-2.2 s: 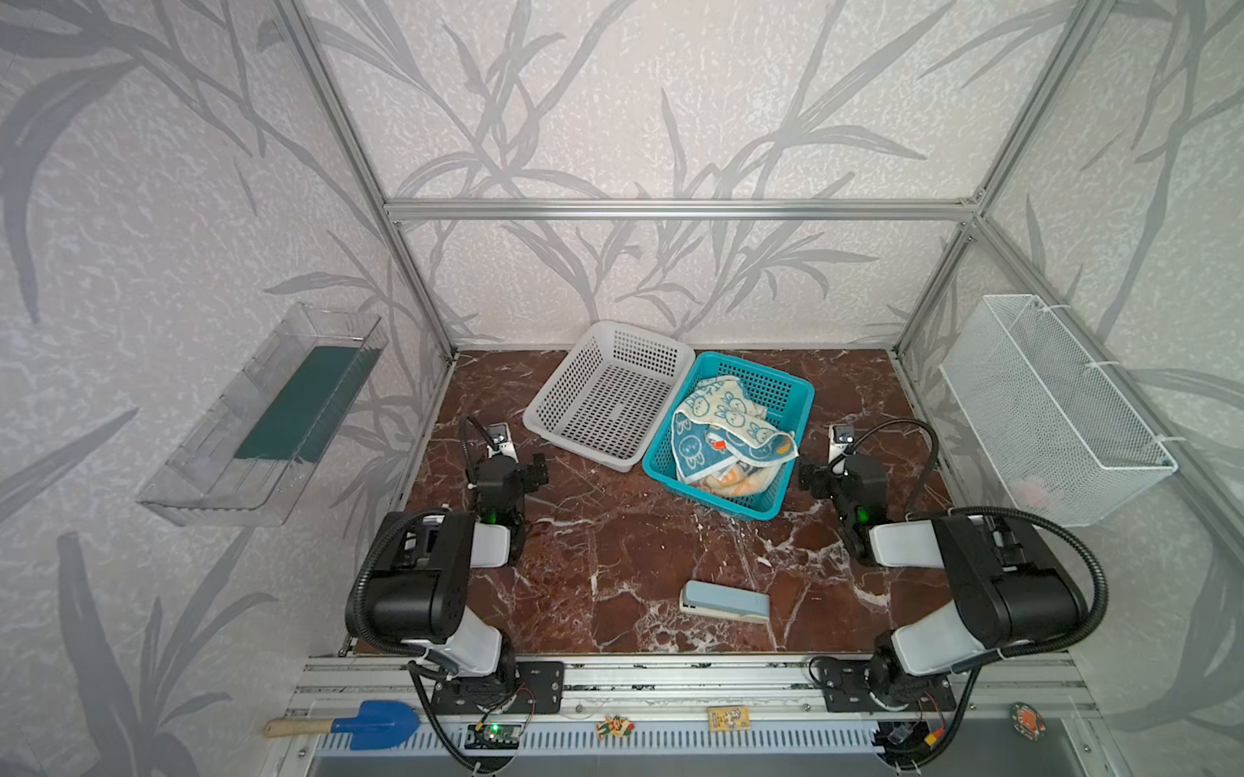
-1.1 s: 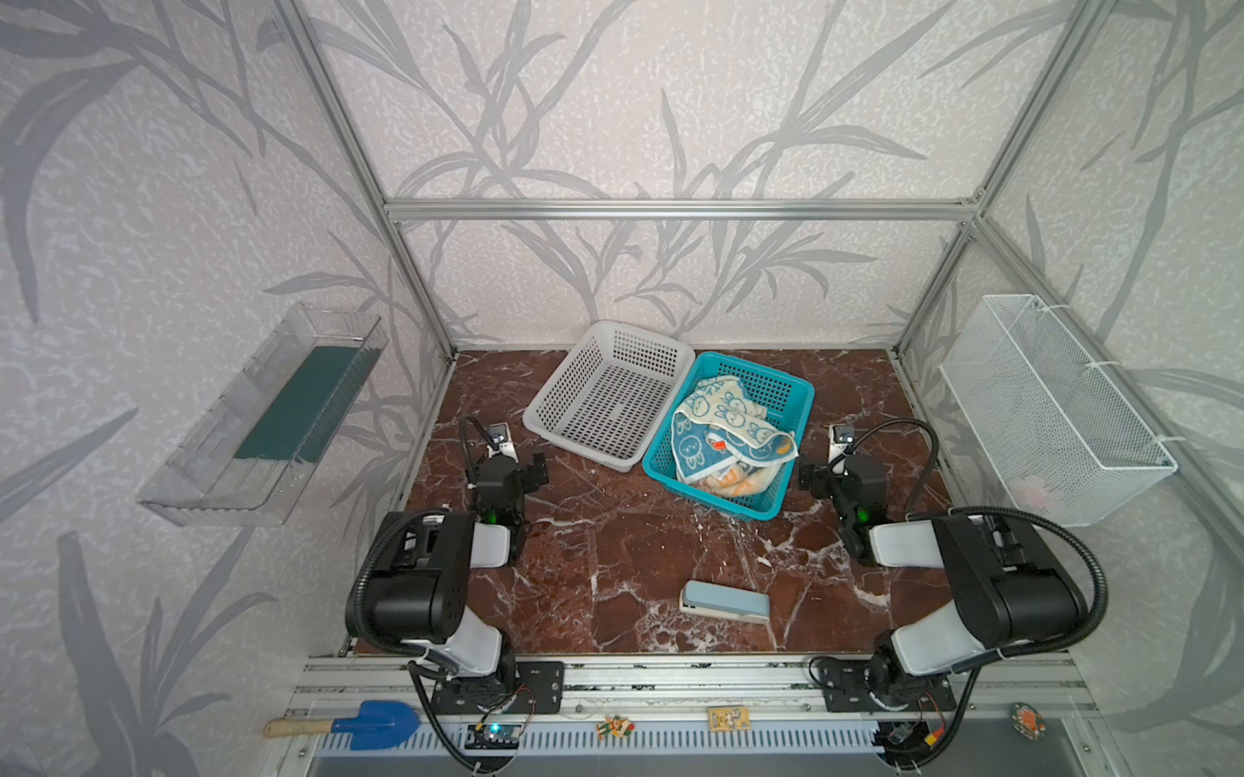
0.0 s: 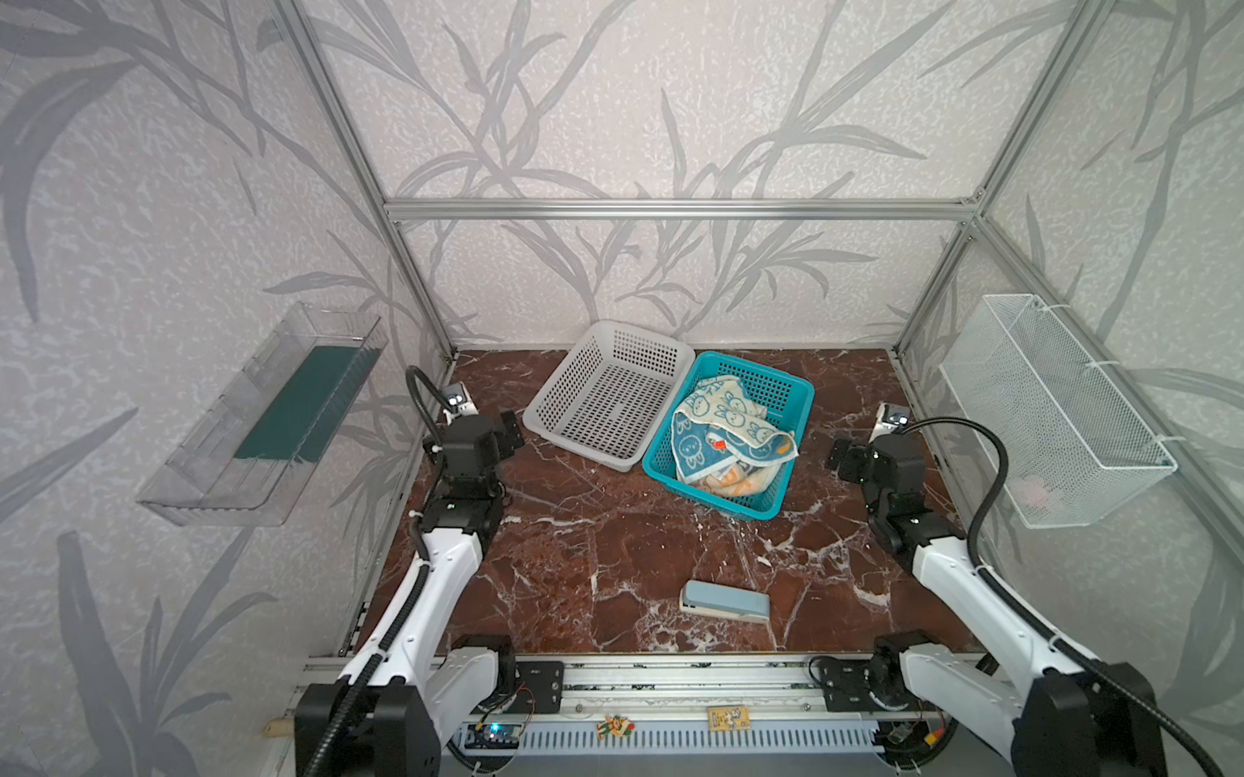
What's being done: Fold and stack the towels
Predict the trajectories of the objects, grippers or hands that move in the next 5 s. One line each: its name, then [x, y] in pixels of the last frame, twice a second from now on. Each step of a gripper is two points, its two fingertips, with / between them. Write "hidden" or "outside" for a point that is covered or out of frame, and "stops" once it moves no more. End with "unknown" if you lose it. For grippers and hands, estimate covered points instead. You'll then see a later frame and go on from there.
white perforated basket: [608, 394] [608, 394] [608, 394] [608, 394] [613, 394] [625, 394] [595, 394] [585, 394] [584, 396] [581, 398] [560, 401]
robot's left gripper: [446, 429]/[501, 411] [520, 436]/[571, 431] [535, 452]/[585, 444] [570, 458]/[597, 434] [580, 457]/[592, 445] [568, 448]/[572, 443] [519, 427]/[525, 424] [488, 425]/[535, 414] [564, 400]/[613, 408] [600, 411]/[635, 426] [600, 420]/[619, 433]
robot's right gripper: [840, 434]/[893, 448] [808, 428]/[856, 439] [785, 444]/[833, 452] [787, 447]/[835, 453] [787, 450]/[836, 456] [788, 453]/[836, 458] [784, 454]/[832, 460] [771, 431]/[818, 435] [772, 421]/[819, 422] [786, 419]/[833, 424] [786, 421]/[831, 426]

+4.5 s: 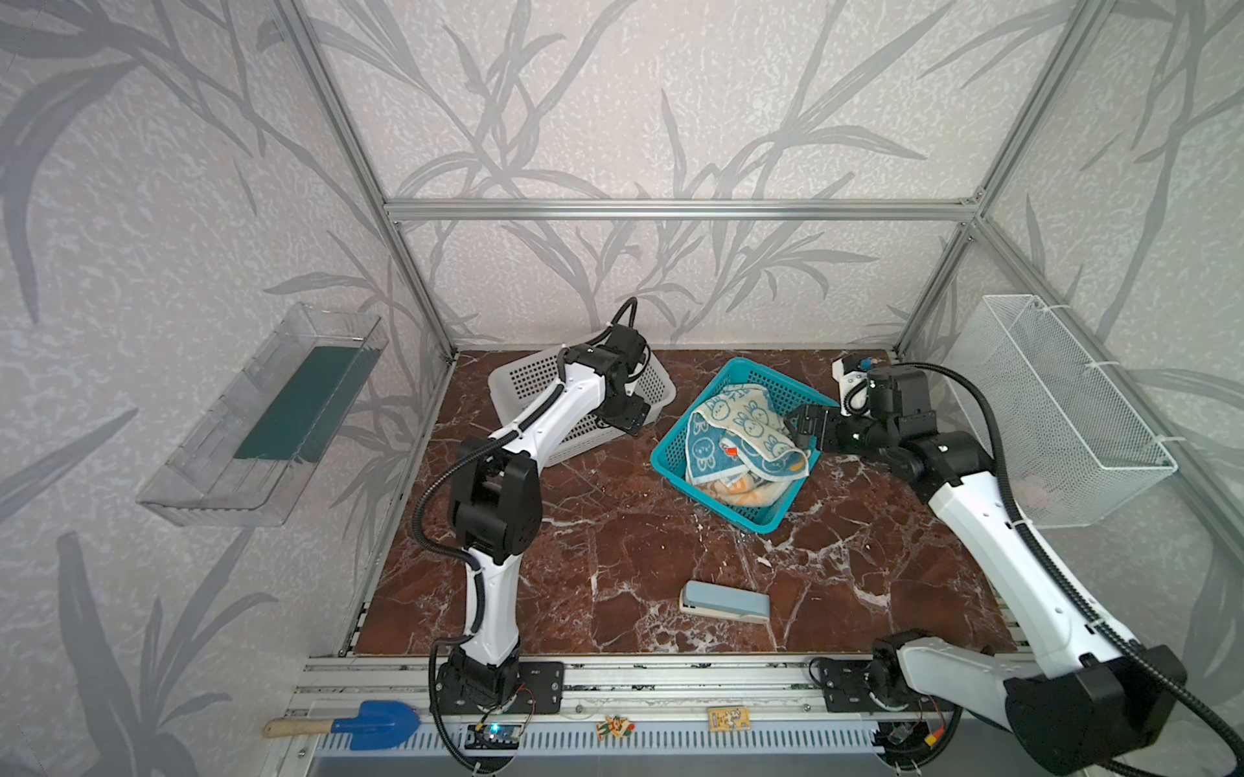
white perforated basket: [581, 398] [560, 401] [539, 405] [529, 407] [534, 399] [533, 393] [537, 390] [537, 390] [536, 390] [535, 390] [518, 394]
robot's left gripper: [600, 411]/[635, 426] [600, 420]/[619, 433] [587, 437]/[590, 439] [576, 434]/[579, 437] [553, 444]/[554, 448] [540, 435]/[540, 439] [533, 396]/[540, 437] [548, 367]/[589, 402] [512, 429]/[568, 423] [518, 454]/[572, 445] [514, 462]/[568, 452]
robot's right gripper: [786, 419]/[833, 424] [786, 421]/[831, 426] [782, 420]/[826, 429] [778, 420]/[820, 432] [772, 420]/[813, 435] [767, 420]/[806, 435] [755, 424]/[794, 437] [677, 397]/[721, 398] [610, 391]/[644, 391] [608, 412]/[632, 413] [592, 420]/[599, 422]

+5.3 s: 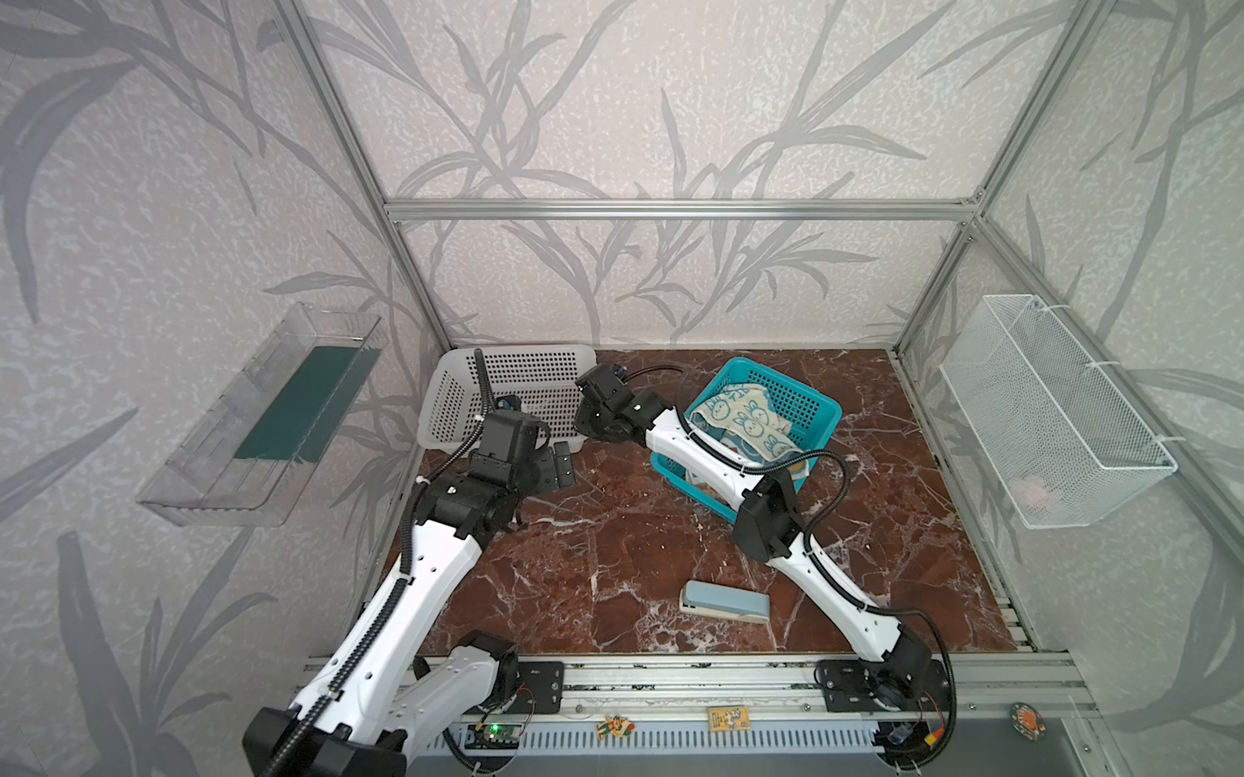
white perforated basket: [507, 396] [507, 396] [507, 396] [507, 396] [507, 394] [507, 383] [505, 373] stops
teal basket: [746, 443] [746, 443] [746, 443] [746, 443] [746, 443] [746, 443] [746, 443] [746, 443] [746, 443] [757, 442] [820, 439]
blue and cream patterned towel: [741, 433] [741, 433] [741, 433] [741, 433] [741, 433] [741, 433] [741, 433] [741, 433] [740, 433] [751, 433] [814, 435]
orange and beige patterned towel: [744, 478] [744, 478] [744, 478] [744, 478] [744, 478] [744, 478] [744, 478] [744, 478] [744, 478] [756, 476] [826, 469]
robot's left gripper: [510, 467]/[564, 456] [495, 479]/[550, 462] [506, 486]/[543, 448] [529, 463]/[539, 427] [535, 451]/[537, 436] [534, 426]/[535, 422] [526, 412]/[527, 407] [528, 428]/[530, 386] [523, 437]/[540, 393] [539, 469]/[575, 435] [568, 458]/[611, 435]
robot's right gripper: [584, 420]/[589, 423] [577, 410]/[607, 421] [617, 343]/[662, 350] [715, 401]/[761, 402] [751, 413]/[798, 414] [752, 420]/[798, 421] [760, 432]/[808, 434] [725, 419]/[773, 427] [660, 422]/[706, 430] [666, 426]/[684, 427] [733, 443]/[741, 443]

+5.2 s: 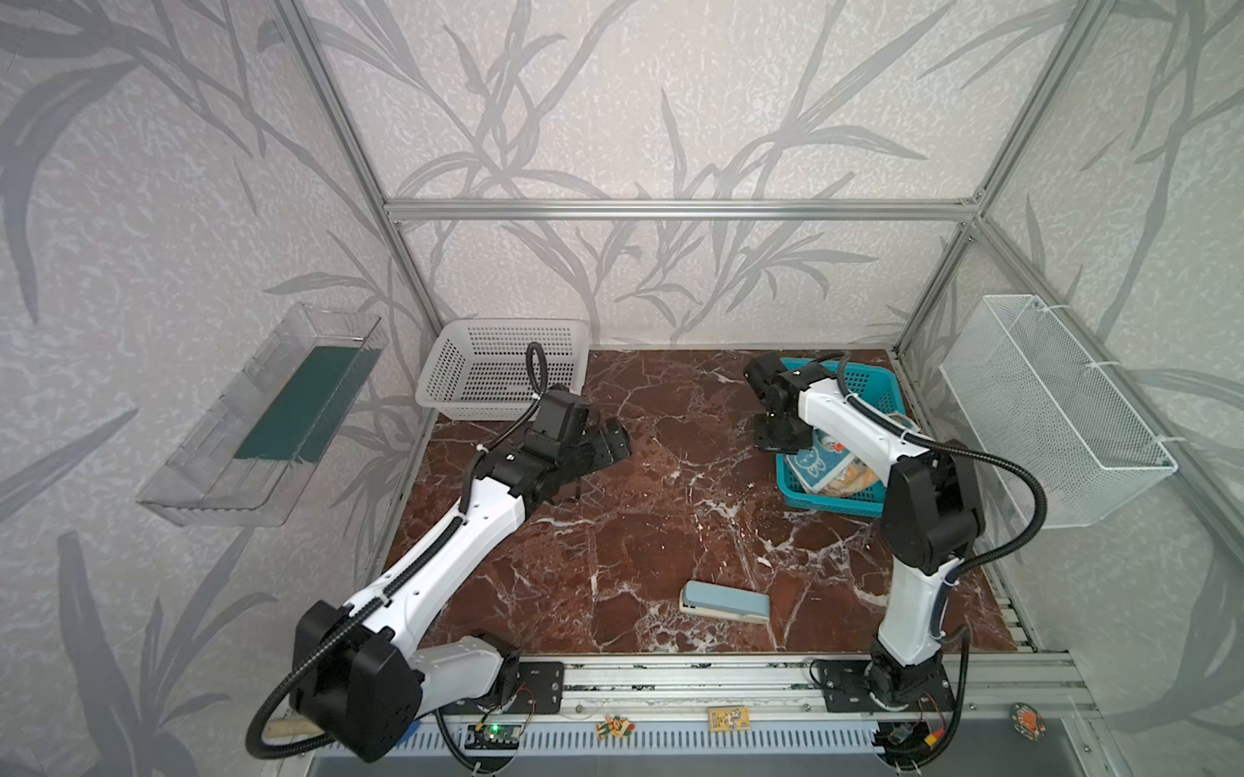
teal basket: [846, 437] [875, 429] stops
blue and cream patterned towel: [840, 435] [867, 430] [868, 422] [867, 422] [867, 422] [867, 422] [867, 422] [864, 420] [861, 415] [867, 409] [873, 402]
orange and beige patterned towel: [853, 466] [884, 456] [888, 447] stops
robot's left gripper: [583, 455]/[627, 436] [611, 441]/[657, 428] [618, 429]/[666, 420] [671, 402]/[721, 415] [691, 382]/[738, 409] [690, 373]/[735, 401] [690, 379]/[734, 408] [689, 383]/[733, 413] [678, 374]/[725, 401] [643, 373]/[696, 389] [639, 381]/[693, 396]
robot's right gripper: [775, 450]/[782, 450] [815, 451]/[822, 449] [803, 438]/[839, 432] [824, 406]/[869, 414] [813, 419]/[852, 442] [810, 407]/[842, 437] [824, 407]/[844, 438] [821, 406]/[825, 414] [845, 385]/[846, 386] [875, 352]/[876, 353] [884, 333]/[886, 334]

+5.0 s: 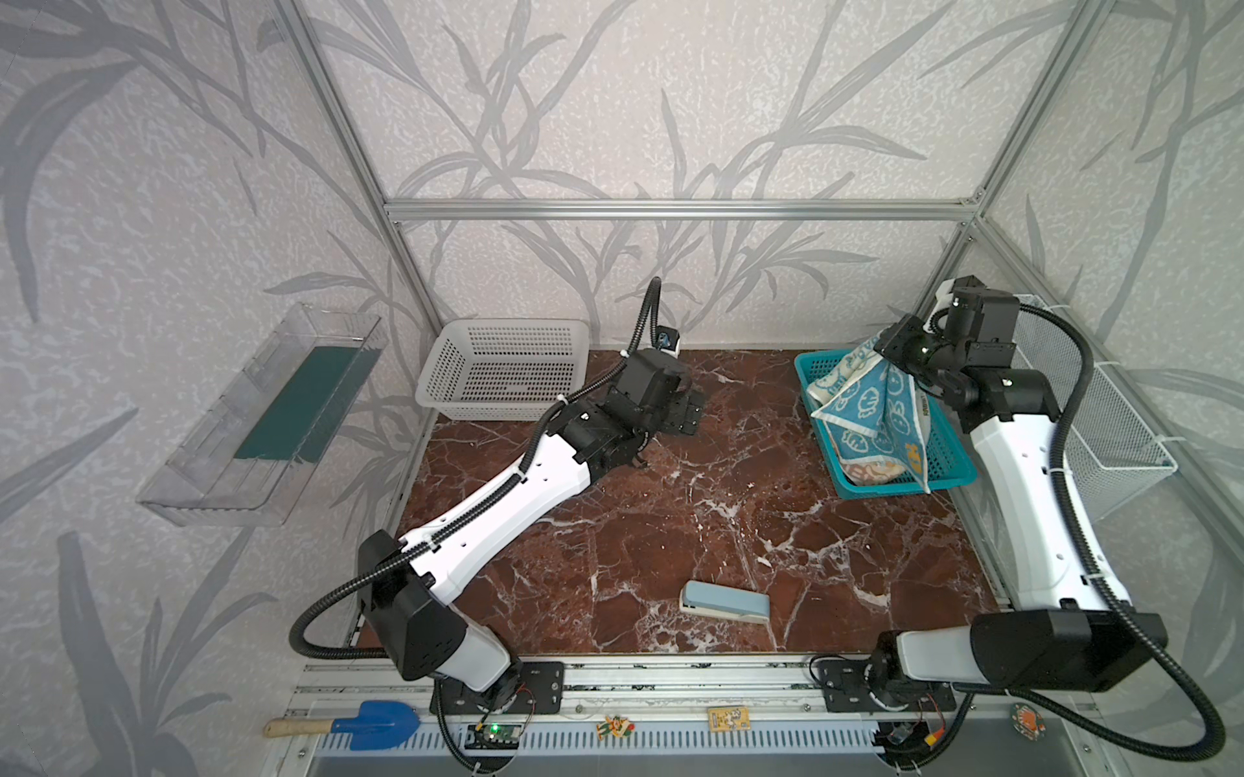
blue and cream patterned towel: [873, 402] [868, 381] [875, 365] [866, 368] [851, 373] [808, 368] [688, 399] [647, 456] stops
robot's left gripper: [639, 381]/[693, 396] [637, 386]/[690, 399] [635, 388]/[688, 400] [634, 392]/[686, 403] [629, 393]/[681, 399] [620, 397]/[671, 397] [571, 398]/[622, 389] [573, 418]/[623, 409] [563, 441]/[611, 426] [567, 462]/[609, 440] [571, 468]/[611, 444]
robot's right gripper: [884, 333]/[886, 334] [893, 313]/[894, 314] [905, 291]/[906, 292] [891, 313]/[892, 313] [871, 310]/[873, 310] [826, 303]/[827, 303] [715, 338]/[718, 338] [711, 412]/[745, 416] [668, 499]/[697, 494] [668, 500]/[686, 496] [673, 501]/[682, 499]

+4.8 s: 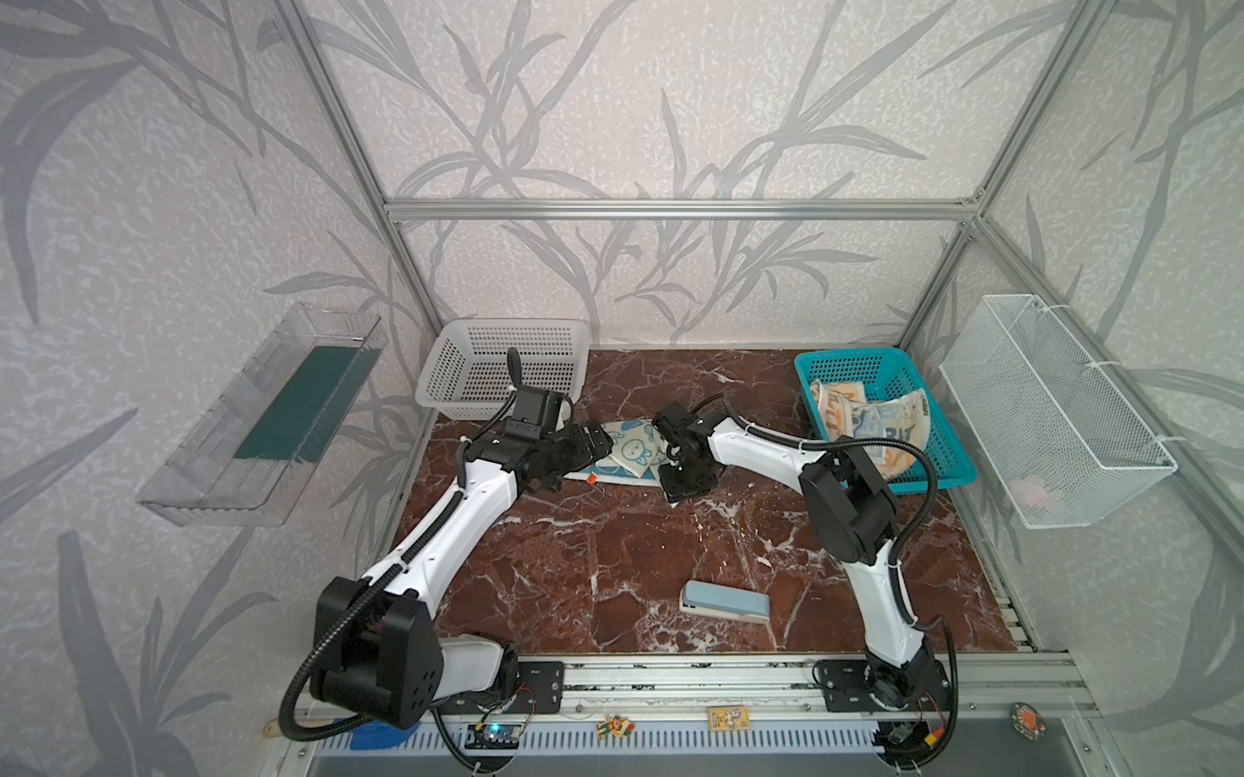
blue and cream patterned towel: [647, 456] [646, 458] [648, 466] [675, 481] [675, 481] [669, 467] [669, 456] stops
robot's left gripper: [570, 466]/[610, 442] [570, 473]/[611, 450] [597, 490]/[640, 473] [628, 480]/[672, 468] [659, 502]/[693, 498] [643, 466]/[671, 459] [646, 453]/[680, 446] [656, 494]/[692, 494] [647, 507]/[679, 512] [646, 518]/[671, 524] [641, 527]/[660, 531]
robot's right gripper: [668, 501]/[683, 497] [681, 501]/[685, 500] [683, 460]/[685, 459] [733, 456]/[735, 456] [733, 458]/[734, 458] [729, 466]/[731, 467] [728, 455]/[730, 456] [731, 470]/[733, 471] [734, 475]/[736, 475] stops

